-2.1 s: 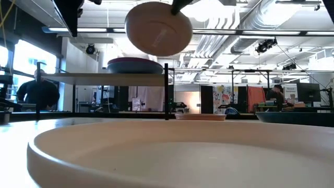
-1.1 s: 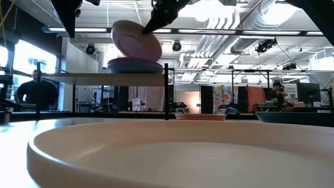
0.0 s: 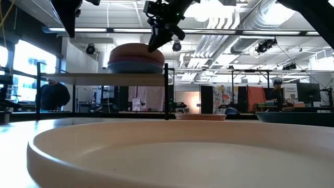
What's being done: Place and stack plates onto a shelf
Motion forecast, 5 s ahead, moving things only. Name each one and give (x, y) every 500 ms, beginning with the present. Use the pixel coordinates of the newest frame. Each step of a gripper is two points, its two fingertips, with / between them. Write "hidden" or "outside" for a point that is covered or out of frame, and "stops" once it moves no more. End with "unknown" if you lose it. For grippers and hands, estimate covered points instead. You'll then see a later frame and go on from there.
pink plate: (137, 55) (136, 62) stops
dark green plate: (301, 119) (301, 119) (301, 119) (301, 119) (301, 119) (301, 119) (301, 119) (301, 119) (298, 118) (290, 108) (280, 93)
robot's left gripper: (73, 37)/(73, 36) (73, 37)/(73, 36) (77, 37)/(77, 36) (77, 37)/(77, 36) (77, 37)/(77, 36) (76, 37)/(76, 36) (73, 37)/(73, 36) (73, 37)/(73, 36) (73, 37)/(73, 36) (74, 37)/(74, 36) (87, 38)/(88, 37)
robot's right gripper: (149, 51)/(148, 50) (151, 51)/(150, 50) (176, 43)/(175, 43) (218, 56)/(216, 59) (267, 92)/(265, 93) (262, 98)/(263, 97) (258, 100)/(260, 98) (273, 116)/(276, 111) (284, 131)/(287, 127) (292, 126)/(292, 126) (268, 86)/(268, 86)

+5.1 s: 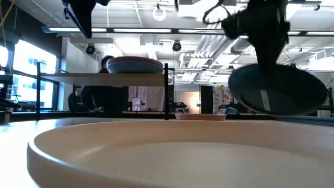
dark green plate: (278, 90) (259, 63) (216, 43) (211, 26) (202, 17) (186, 17) (176, 15) (174, 15) (173, 15) (172, 13) (171, 12)
robot's left gripper: (90, 39)/(91, 38) (98, 41)/(98, 40) (97, 43)/(101, 40) (108, 38)/(111, 32) (126, 21)/(129, 14) (121, 22)/(125, 14) (115, 27)/(119, 20) (123, 28)/(127, 21) (134, 35)/(139, 27) (137, 34)/(138, 32) (139, 37)/(139, 36)
robot's right gripper: (264, 76)/(264, 76) (247, 43)/(248, 43) (220, 19)/(220, 19) (219, 1)/(219, 1) outside (215, 4)/(215, 4) (209, 1)/(209, 1) outside (205, 0)/(205, 0) outside (199, 1)/(198, 1)

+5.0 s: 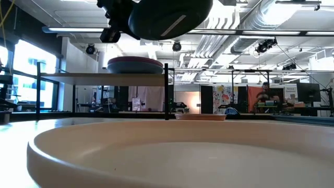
dark green plate: (171, 12) (165, 11) (156, 21) (145, 34) (137, 45) (135, 54) (136, 57) stops
robot's left gripper: (139, 37)/(139, 36) (137, 32)/(137, 32) (133, 36)/(133, 36) (124, 42)/(124, 42) (112, 43)/(112, 43) (112, 54)/(112, 54) (112, 60)/(114, 59) (114, 56)/(118, 54) (108, 55)/(112, 54) (94, 57)/(99, 56) (87, 50)/(90, 48)
robot's right gripper: (199, 1)/(198, 1) (203, 4)/(197, 5) (202, 7)/(197, 7) outside (211, 1)/(208, 2) (211, 1)/(208, 2) (211, 1)/(208, 2) (210, 0)/(208, 2) (210, 0)/(207, 2) (210, 0)/(208, 2) (214, 0)/(213, 4)

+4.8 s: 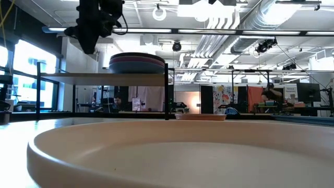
robot's left gripper: (87, 53)/(91, 52) (83, 40)/(86, 37) (48, 15)/(46, 8) outside outside outside outside outside outside outside outside
robot's right gripper: (214, 1)/(211, 4) outside/(215, 3) outside/(224, 4) outside outside outside outside outside stops

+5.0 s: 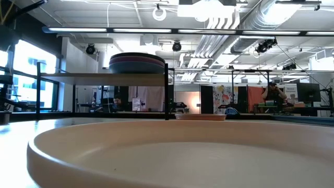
beige plate: hidden (34, 26) (54, 24) (88, 20) (105, 18) (93, 35) (88, 53) (86, 62) (86, 67) stops
robot's left gripper: outside outside (62, 53)/(62, 53) (83, 42)/(83, 42) (81, 23)/(81, 23) (69, 32)/(69, 32) (63, 48)/(63, 48) (62, 58)/(62, 58) (62, 63)/(63, 63) (61, 66)/(65, 67) (60, 64)/(65, 65)
robot's right gripper: outside outside (203, 3)/(204, 6) (203, 22)/(203, 24) (203, 29)/(203, 30) (204, 30)/(204, 32) (204, 30)/(204, 31) (209, 31)/(208, 32) stops

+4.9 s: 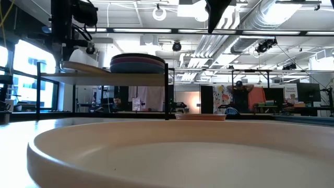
robot's left gripper: (60, 65)/(65, 66) (62, 64)/(68, 64) (68, 53)/(73, 52) (81, 38)/(85, 35) (75, 32)/(79, 28) (65, 35)/(69, 31) (65, 35)/(68, 31) (66, 36)/(70, 32) (68, 37)/(72, 34) stops
robot's right gripper: (211, 31)/(210, 33) (210, 31)/(210, 33) (203, 32)/(202, 34) (197, 45)/(195, 48) (198, 70)/(197, 72) (203, 71)/(202, 74) (208, 65)/(207, 67) (210, 50)/(210, 52) (227, 56)/(226, 59) (222, 81)/(220, 82) (217, 98)/(214, 98)

